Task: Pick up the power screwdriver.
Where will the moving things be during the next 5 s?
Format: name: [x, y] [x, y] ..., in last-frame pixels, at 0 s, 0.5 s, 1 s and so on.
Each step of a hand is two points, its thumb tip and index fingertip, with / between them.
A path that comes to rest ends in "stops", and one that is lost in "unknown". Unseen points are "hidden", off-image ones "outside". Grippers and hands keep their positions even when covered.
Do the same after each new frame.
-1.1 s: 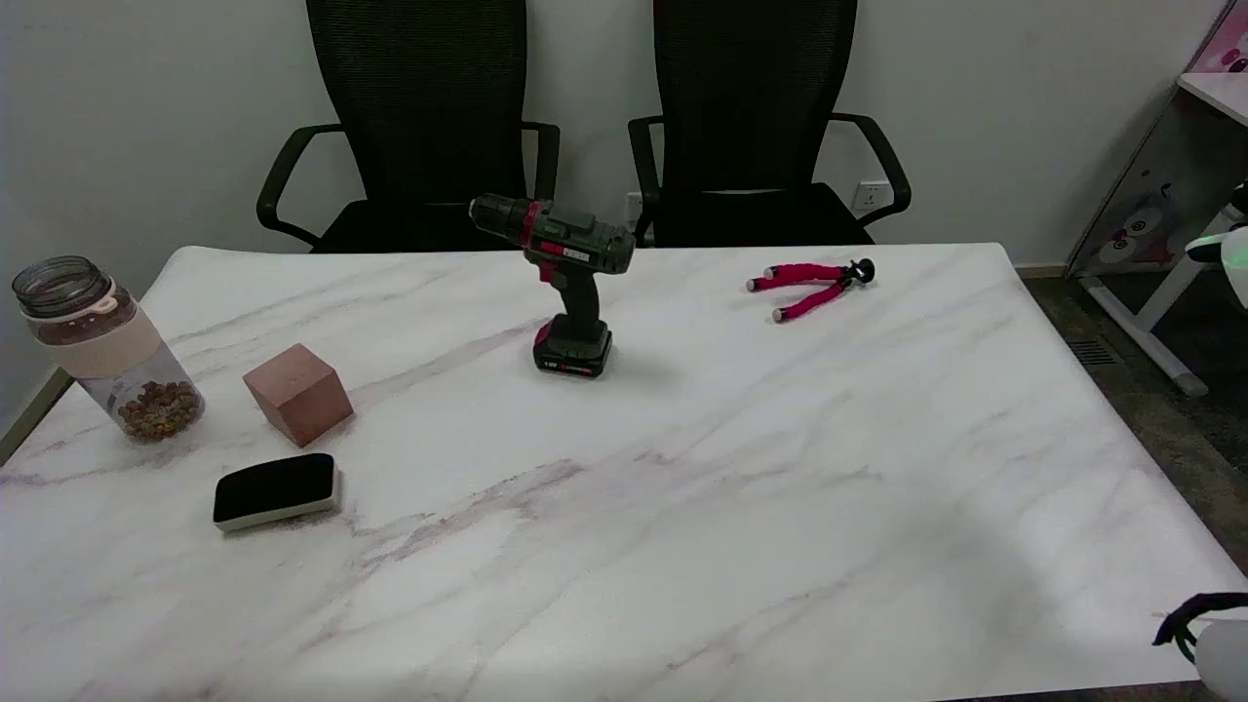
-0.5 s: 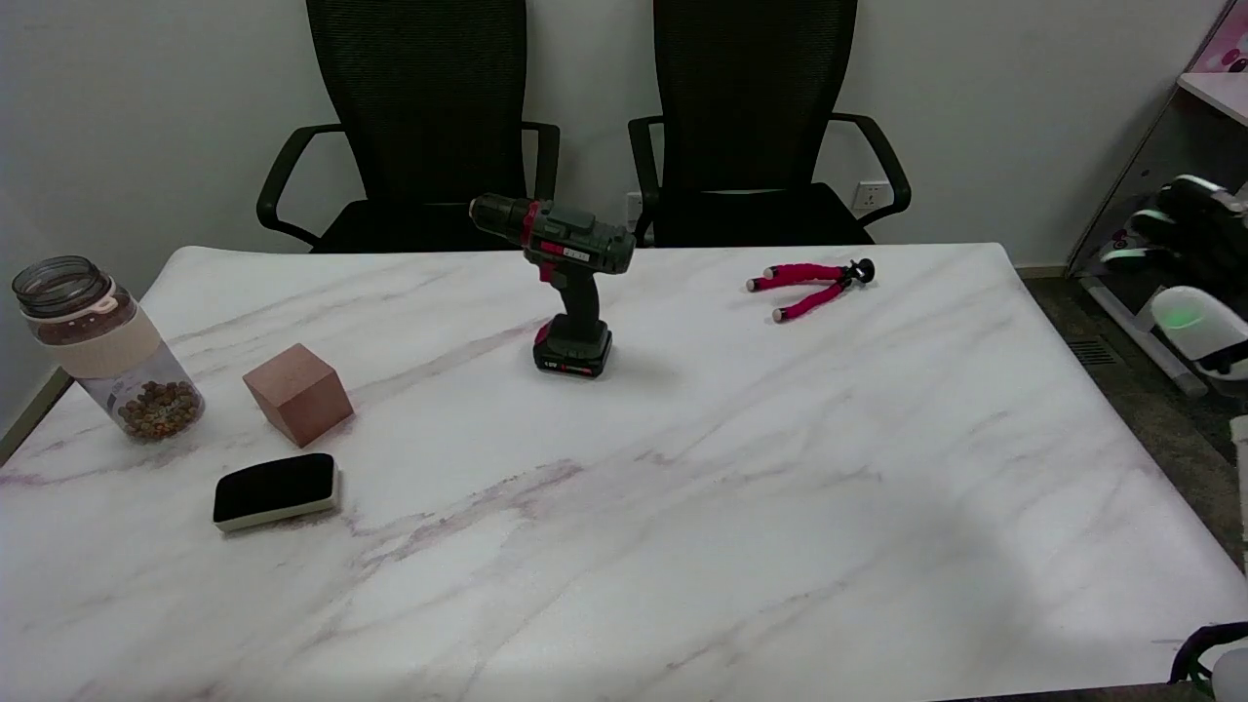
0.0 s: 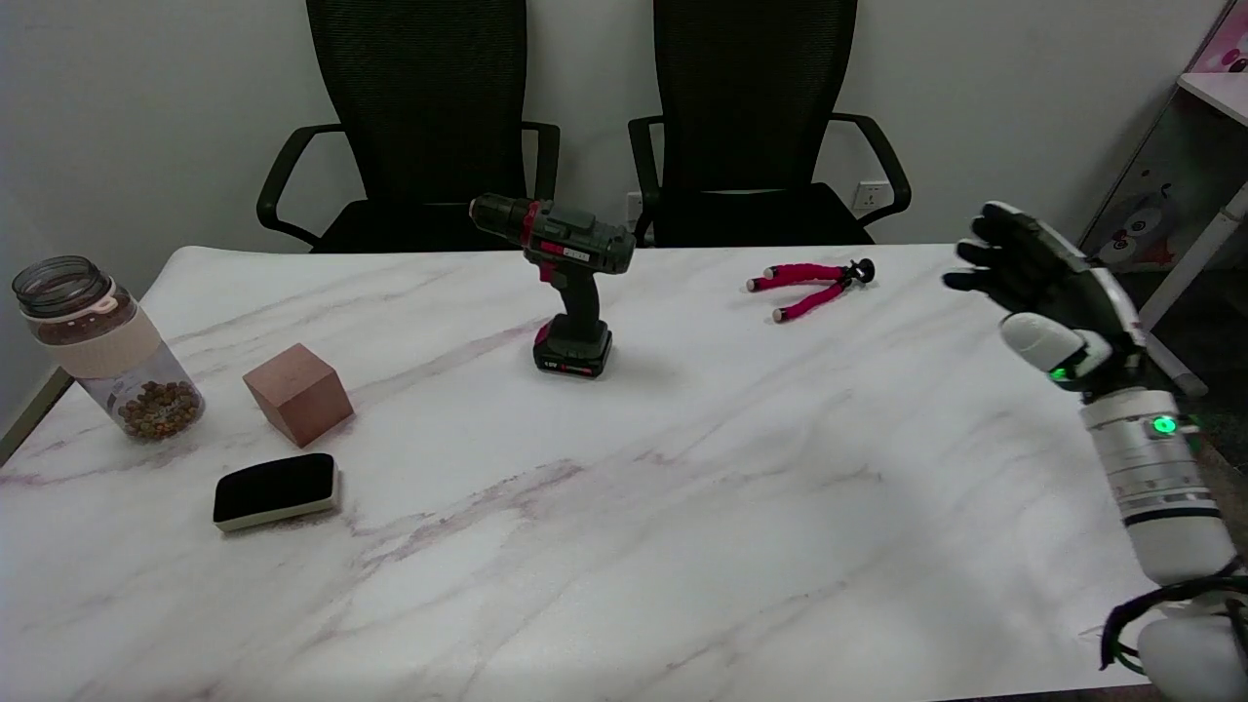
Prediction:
black and white robot hand: [1004, 326]/[985, 207] [861, 334]/[833, 228] [748, 332]/[726, 238] [662, 324]/[647, 241] [601, 309]/[598, 238] [561, 303]/[571, 236] [541, 296]/[559, 235] [528, 292]/[552, 235] [528, 290]/[551, 238] [528, 286]/[548, 242] [532, 283]/[545, 248]

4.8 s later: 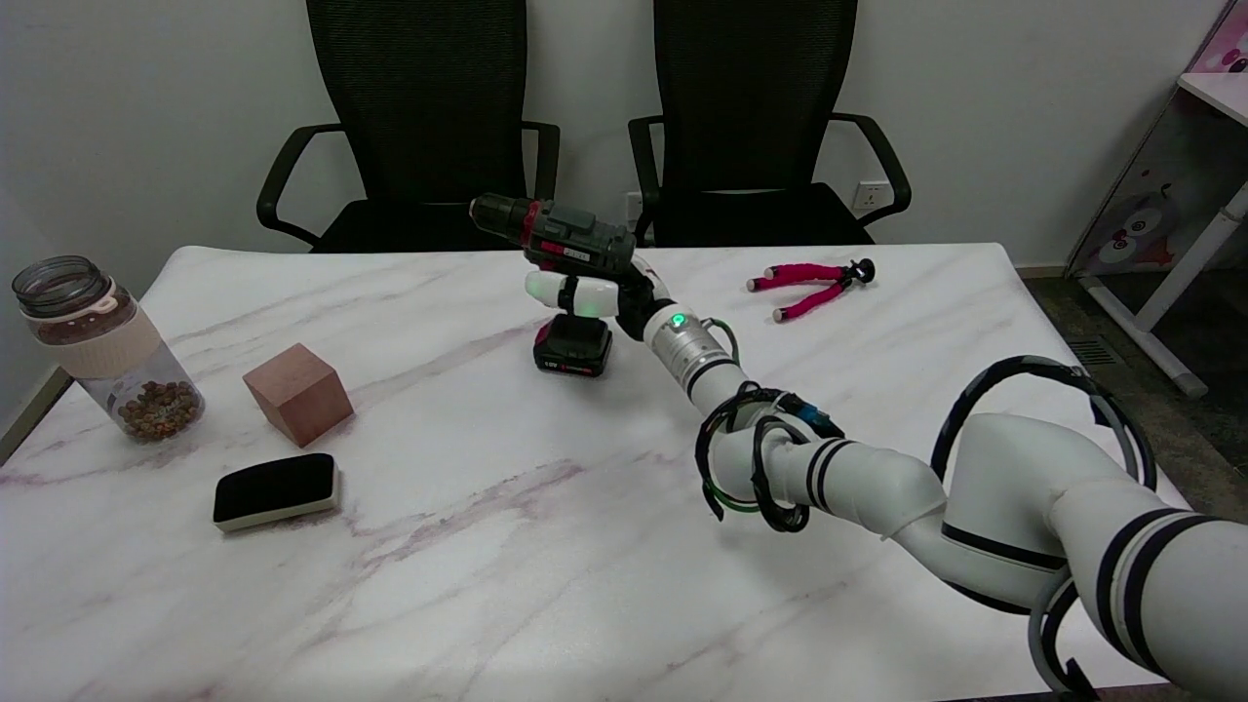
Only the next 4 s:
black and red power screwdriver: [562, 279] [562, 279] [566, 279] [577, 279] [595, 279] [600, 276] [597, 271] [589, 259] [579, 242]
black and white robot hand: [528, 283]/[546, 246] [538, 283]/[544, 251] [545, 281]/[549, 253] [552, 278]/[555, 255] [558, 272]/[562, 255] [561, 266]/[564, 254] [551, 256]/[558, 248] [539, 241]/[550, 235] [528, 224]/[540, 216]

